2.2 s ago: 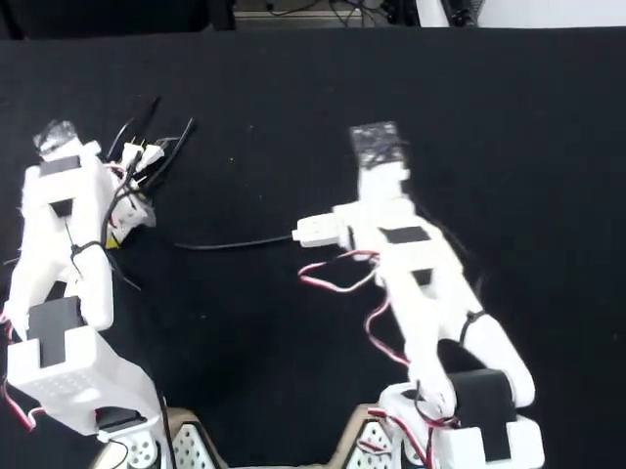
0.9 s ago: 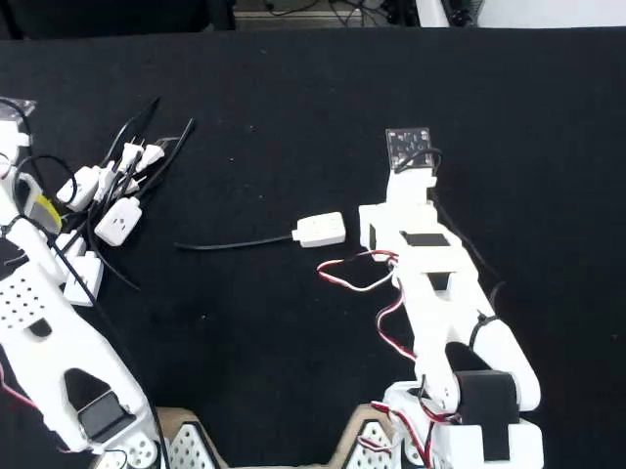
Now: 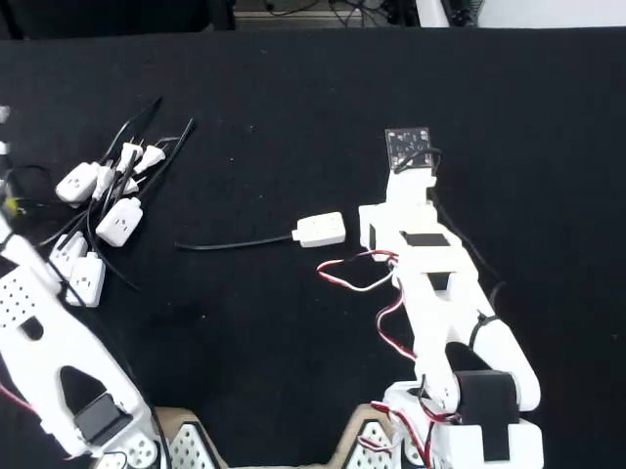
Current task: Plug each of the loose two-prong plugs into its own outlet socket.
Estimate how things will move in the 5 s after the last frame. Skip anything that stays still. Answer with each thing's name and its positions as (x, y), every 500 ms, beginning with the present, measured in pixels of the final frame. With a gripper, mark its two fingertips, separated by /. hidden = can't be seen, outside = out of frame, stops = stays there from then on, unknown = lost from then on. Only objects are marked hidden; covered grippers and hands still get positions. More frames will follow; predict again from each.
white outlet socket with black cord: (319, 230) (319, 230) (319, 230) (319, 230) (319, 230) (319, 230) (319, 230) (319, 230) (319, 230) (311, 233) (296, 236)
left gripper: (18, 211)/(8, 205) outside (61, 156)/(49, 152) (187, 169)/(174, 165) (295, 207)/(282, 204) (334, 254)/(323, 254) (313, 258)/(296, 258) (277, 251)/(252, 251) (241, 243)/(208, 244) stops
right gripper: (393, 225)/(407, 225) (393, 225)/(407, 225) (393, 225)/(407, 225) (437, 225)/(450, 227) (498, 237)/(511, 242) (551, 258)/(563, 265) (507, 251)/(520, 256) (438, 238)/(452, 240) (370, 225)/(385, 223) (347, 227)/(369, 222) (328, 232)/(353, 224)

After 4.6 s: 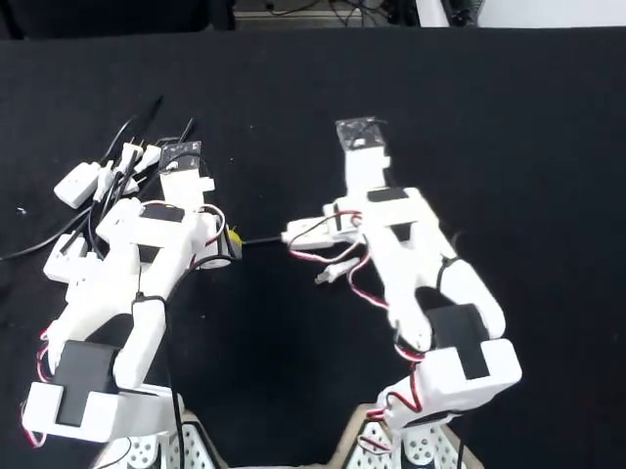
white outlet socket with black cord: (309, 234) (292, 236) stops
left gripper: (241, 243)/(208, 244) (239, 239)/(203, 241) (239, 239)/(203, 241) (240, 238)/(203, 241) (241, 237)/(203, 240) (241, 239)/(205, 242) (241, 239)/(205, 243) (241, 239)/(205, 243) (241, 239)/(205, 243) (239, 239)/(203, 243) (228, 236)/(192, 241)
right gripper: (342, 229)/(366, 223) (325, 233)/(350, 225) (332, 253)/(347, 238) (340, 273)/(344, 252) (344, 287)/(342, 262) (346, 287)/(344, 263) (346, 287)/(344, 263) (338, 279)/(338, 254) (331, 281)/(338, 258) (328, 282)/(340, 263) (326, 285)/(340, 268)

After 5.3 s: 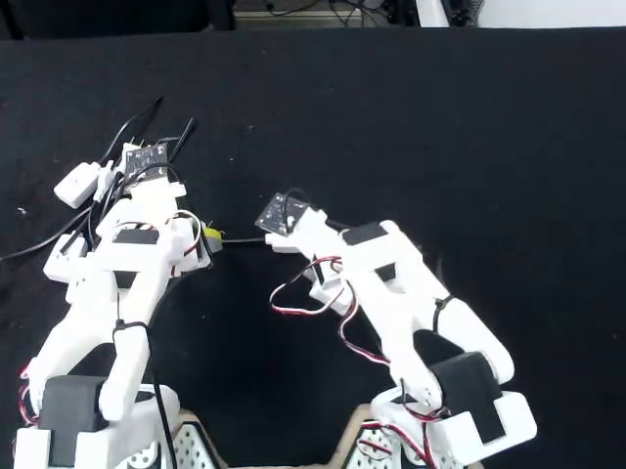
left gripper: (222, 234)/(186, 239) (222, 234)/(186, 239) (222, 234)/(186, 239) (218, 238)/(182, 241) (205, 239)/(170, 242) (197, 232)/(162, 235) (208, 226)/(171, 229) (221, 245)/(189, 243) (231, 236)/(195, 242) stops
right gripper: (325, 287)/(340, 272) (324, 286)/(338, 272) (321, 289)/(331, 278) (306, 275)/(316, 264) (282, 257)/(292, 248) (259, 259)/(269, 249) (248, 269)/(258, 259) (245, 270)/(254, 260) stops

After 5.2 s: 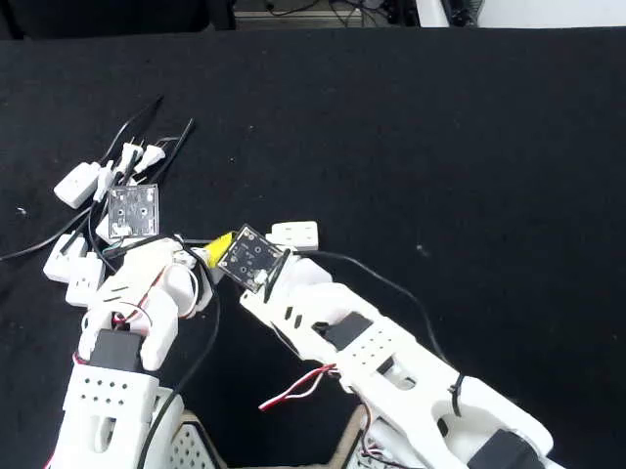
white two-prong plug with black cord: hidden hidden (243, 260) (242, 259) (241, 257) hidden hidden hidden hidden (249, 293) (251, 295)
left gripper: (233, 233)/(196, 240) (232, 231)/(194, 239) (231, 231)/(194, 239) (231, 230)/(193, 239) (229, 227)/(192, 237) (205, 224)/(169, 232) (175, 221)/(140, 227) (145, 218)/(111, 222) (138, 218)/(106, 223) stops
right gripper: (243, 270)/(251, 260) (243, 266)/(252, 256) (244, 269)/(252, 259) (243, 268)/(252, 259) (243, 266)/(252, 256) (245, 278)/(253, 267) (248, 292)/(256, 282) (250, 307)/(258, 296) (251, 310)/(258, 299) (252, 300)/(260, 290) (253, 302)/(261, 291)

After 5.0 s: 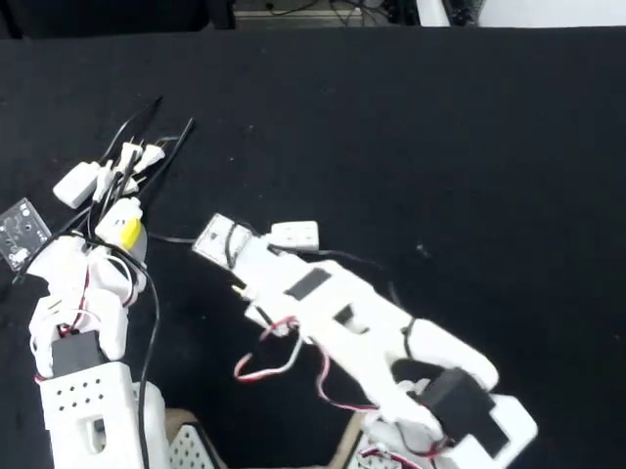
white two-prong plug with black cord: (251, 295) (253, 291) hidden hidden (256, 270) (253, 265) hidden hidden hidden hidden hidden
left gripper: (138, 218)/(106, 223) (138, 218)/(106, 223) (138, 218)/(106, 223) (138, 218)/(106, 223) (138, 218)/(106, 223) (138, 218)/(106, 223) (138, 218)/(106, 223) (138, 218)/(106, 223) (141, 219)/(108, 223) (193, 224)/(157, 231) (218, 229)/(181, 236)
right gripper: (253, 302)/(261, 291) (254, 298)/(262, 287) (251, 302)/(259, 291) (260, 287)/(268, 276) (261, 279)/(269, 268) (255, 273)/(264, 262) (252, 272)/(261, 261) (250, 272)/(259, 261) (250, 265)/(259, 255) (238, 256)/(247, 246) (235, 254)/(244, 244)

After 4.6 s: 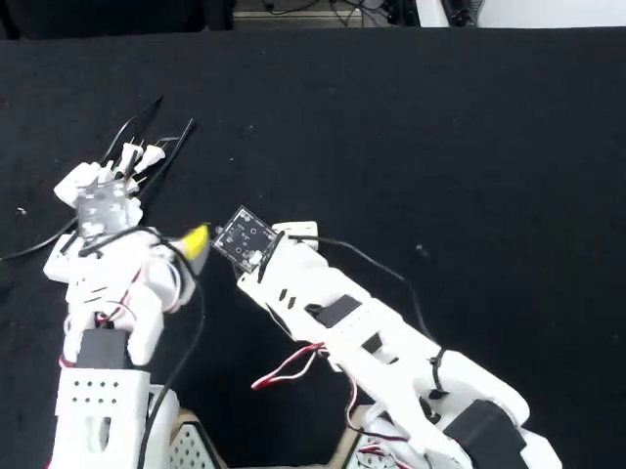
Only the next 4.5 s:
white two-prong plug with black cord: hidden hidden (233, 255) (234, 257) (235, 258) (235, 258) (235, 258) (235, 258) (253, 250) hidden
left gripper: (206, 225)/(169, 233) (221, 230)/(184, 237) (222, 226)/(185, 235) (223, 226)/(185, 235) (222, 225)/(185, 234) (222, 225)/(185, 234) (222, 225)/(185, 234) (222, 225)/(185, 234) (209, 224)/(172, 233) (202, 222)/(165, 232)
right gripper: (235, 254)/(244, 244) (235, 254)/(244, 244) (237, 262)/(246, 252) (239, 267)/(248, 257) (241, 268)/(249, 258) (241, 268)/(249, 258) (241, 268)/(249, 258) (241, 268)/(249, 258) (258, 261)/(267, 251) (319, 211)/(331, 204)

